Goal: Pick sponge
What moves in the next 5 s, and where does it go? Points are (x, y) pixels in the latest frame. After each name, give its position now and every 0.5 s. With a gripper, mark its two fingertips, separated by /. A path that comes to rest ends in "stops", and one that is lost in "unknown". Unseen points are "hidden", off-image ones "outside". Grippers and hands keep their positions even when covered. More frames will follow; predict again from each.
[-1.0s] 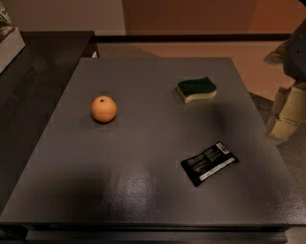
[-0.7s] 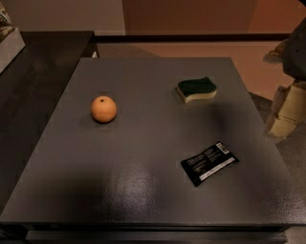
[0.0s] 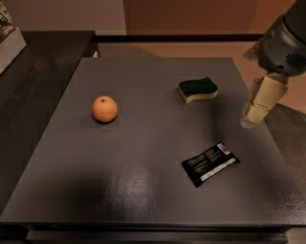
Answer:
green and yellow sponge: (197, 90) (197, 90) (197, 90) (197, 90) (197, 90) (197, 90) (196, 89) (196, 88) (196, 87) (195, 76) (195, 62)
robot gripper: (247, 124)/(246, 56) (228, 112)/(228, 54) (217, 103)/(218, 52) (209, 99)/(211, 53) (202, 102)/(204, 58) (200, 104)/(202, 62) (198, 102)/(200, 66) (197, 97)/(198, 71) (195, 91)/(195, 76) (193, 82)/(194, 66) (192, 69)/(192, 51)

